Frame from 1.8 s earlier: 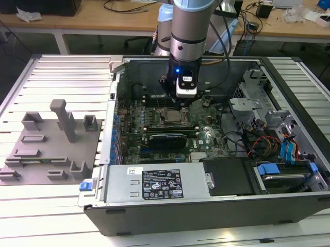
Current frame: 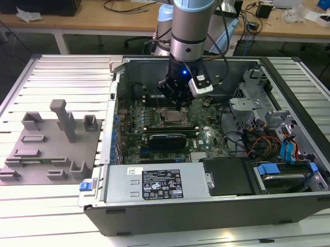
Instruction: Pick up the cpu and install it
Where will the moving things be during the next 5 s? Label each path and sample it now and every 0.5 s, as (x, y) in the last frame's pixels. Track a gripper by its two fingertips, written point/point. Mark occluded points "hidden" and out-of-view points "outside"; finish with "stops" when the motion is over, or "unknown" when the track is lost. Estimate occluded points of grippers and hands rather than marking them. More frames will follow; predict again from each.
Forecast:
gripper: (178, 109)/(178, 109) (178, 109)/(178, 109) (178, 109)/(178, 109) (177, 110)/(176, 110) (174, 110)/(173, 110) (173, 110)/(172, 110) (172, 111)/(172, 111) (172, 112)/(171, 112) (170, 113)/(169, 113) stops

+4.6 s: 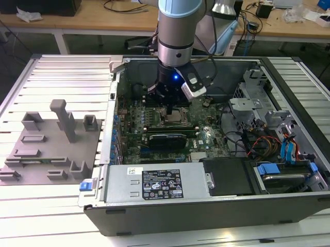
gripper: (169, 113)/(169, 113) (167, 114)/(166, 114) (166, 114)/(166, 114) (165, 116)/(165, 116) stops

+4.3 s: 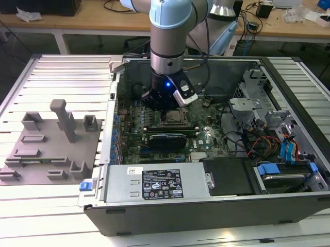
gripper: (164, 118)/(164, 118) (164, 117)/(164, 117) (164, 116)/(164, 116) (164, 114)/(164, 114) (164, 112)/(164, 112) (164, 112)/(164, 112) (166, 112)/(166, 112) (168, 112)/(168, 112) (170, 112)/(170, 112) (175, 112)/(174, 112) (177, 112)/(176, 112)

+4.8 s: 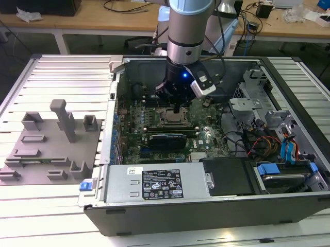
gripper: (176, 112)/(176, 112) (177, 111)/(177, 111) (177, 108)/(177, 108) (177, 108)/(177, 108) (177, 108)/(177, 108) (177, 108)/(177, 108) (177, 108)/(177, 108) (177, 108)/(177, 108) (177, 107)/(177, 107) (178, 105)/(177, 105) (178, 103)/(178, 103)

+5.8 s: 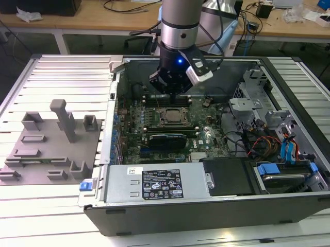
gripper: (172, 103)/(172, 103) (168, 103)/(168, 103) (165, 103)/(165, 103) (162, 103)/(162, 103) (158, 104)/(157, 104) (153, 104)/(153, 104) (152, 102)/(152, 102) (152, 102)/(152, 102) (152, 101)/(151, 101) (151, 97)/(151, 97) (150, 93)/(150, 93)

